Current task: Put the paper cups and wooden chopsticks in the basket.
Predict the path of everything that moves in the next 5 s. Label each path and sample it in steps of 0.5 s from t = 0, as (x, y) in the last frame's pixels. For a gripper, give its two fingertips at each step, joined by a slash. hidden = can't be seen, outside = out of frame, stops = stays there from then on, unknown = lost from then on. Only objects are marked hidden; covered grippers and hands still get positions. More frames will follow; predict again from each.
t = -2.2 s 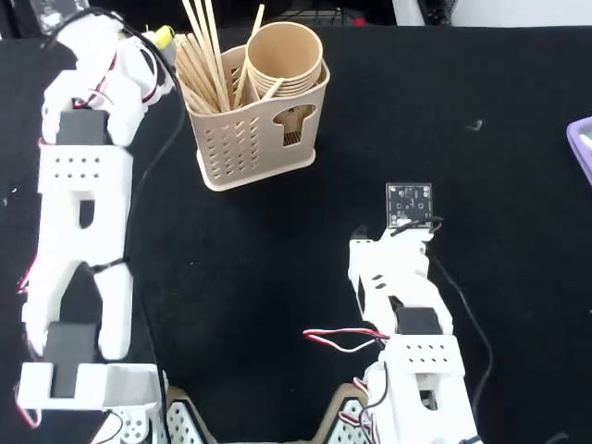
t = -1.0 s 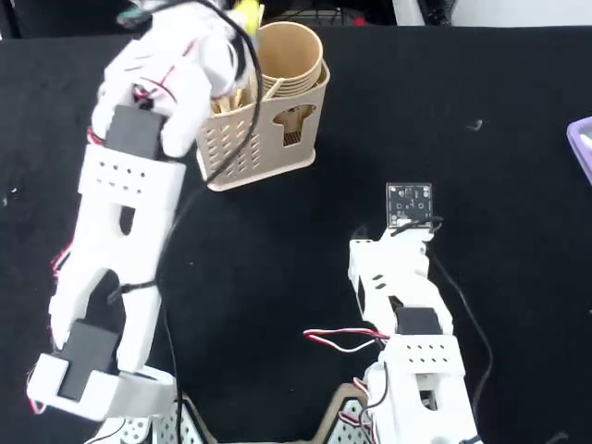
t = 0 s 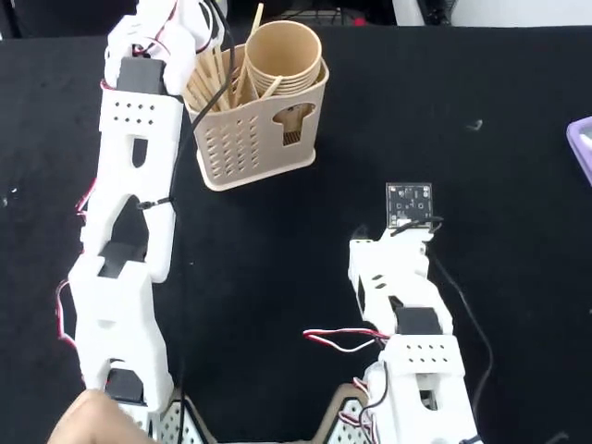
left gripper: outside outside (209, 3)/(187, 6) (151, 10)/(125, 16) (92, 17)/(63, 26) (81, 115)/(57, 124) (91, 200)/(80, 204) (117, 117)/(106, 123) (165, 54)/(155, 59) (194, 63)/(185, 68) (193, 71)/(184, 75)
right gripper: (362, 226)/(369, 228) (362, 226)/(369, 228) (362, 226)/(369, 228) (362, 226)/(369, 228) (362, 226)/(369, 228) (362, 226)/(369, 228) (364, 212)/(372, 215) (371, 200)/(378, 203) (365, 216)/(373, 219) stops

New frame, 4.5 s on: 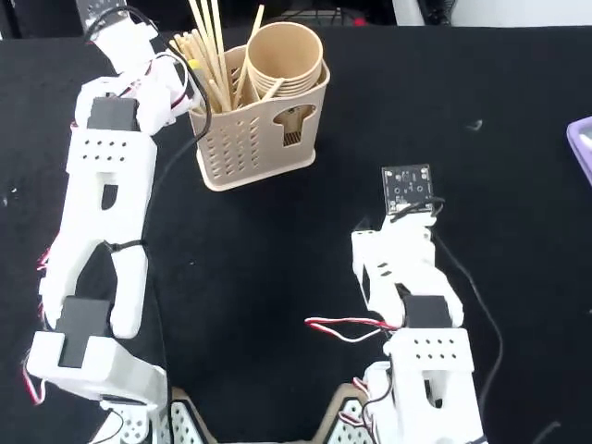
beige plastic basket: (258, 123) (258, 123) (279, 122) (279, 119) stops
stack of brown paper cups: (284, 68) (284, 68) (308, 76) (307, 68) (303, 64) stops
bundle of wooden chopsticks: (216, 89) (215, 89) (236, 92) (235, 88) stops
left gripper: (194, 63)/(185, 68) (193, 71)/(184, 75) (213, 75)/(204, 78) (221, 66)/(212, 70) (218, 16)/(204, 23) (132, 92)/(115, 98) (87, 224)/(76, 230) (114, 284)/(105, 289) (134, 294)/(126, 298) (149, 295)/(141, 299) (165, 297)/(155, 300)
right gripper: (364, 217)/(372, 220) (364, 221)/(371, 223) (364, 222)/(371, 225) (364, 222)/(371, 225) (364, 223)/(371, 226) (365, 220)/(372, 223) (368, 216)/(376, 219) (378, 238)/(386, 241) (376, 260)/(384, 262) (370, 279)/(378, 281) (364, 299)/(373, 301)

